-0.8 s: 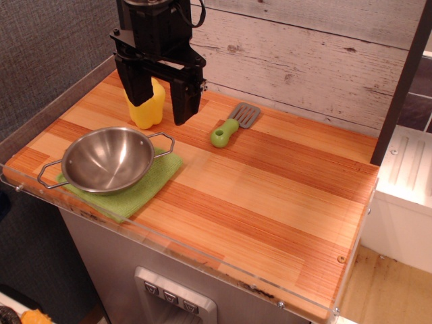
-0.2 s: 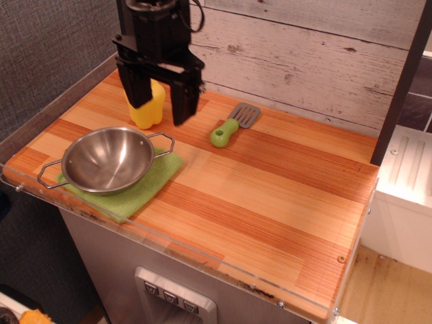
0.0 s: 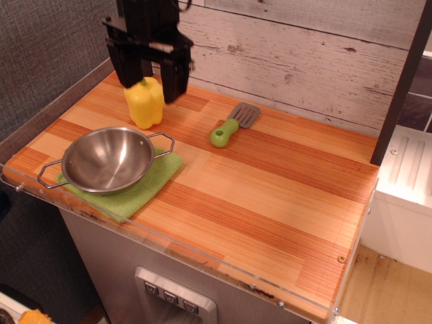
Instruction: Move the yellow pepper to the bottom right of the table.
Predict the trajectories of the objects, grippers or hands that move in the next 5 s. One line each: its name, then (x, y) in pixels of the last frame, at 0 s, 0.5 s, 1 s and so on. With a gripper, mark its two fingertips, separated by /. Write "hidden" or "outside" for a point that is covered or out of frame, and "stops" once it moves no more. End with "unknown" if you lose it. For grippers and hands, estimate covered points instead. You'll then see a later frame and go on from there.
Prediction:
yellow bell pepper: (145, 103) (145, 103) (144, 102) (139, 99) (139, 101) (153, 112) (217, 152) (280, 192) (286, 210) (281, 219) (280, 224)
black robot gripper: (132, 84)/(170, 101) (117, 67)/(153, 84) (116, 75)/(152, 92) (122, 82)/(145, 93) (126, 84)/(140, 90) (140, 94)/(149, 98) (200, 134)/(210, 139) (261, 173)/(271, 180) (266, 190)/(277, 198) (263, 199)/(273, 207) (254, 195)/(271, 209)

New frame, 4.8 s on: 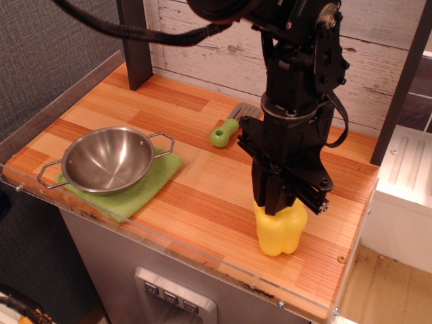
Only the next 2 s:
black robot gripper: (262, 203)/(272, 212) (243, 182)/(269, 205) (225, 161)/(265, 198) (180, 131)/(223, 156) (151, 121)/(190, 138)

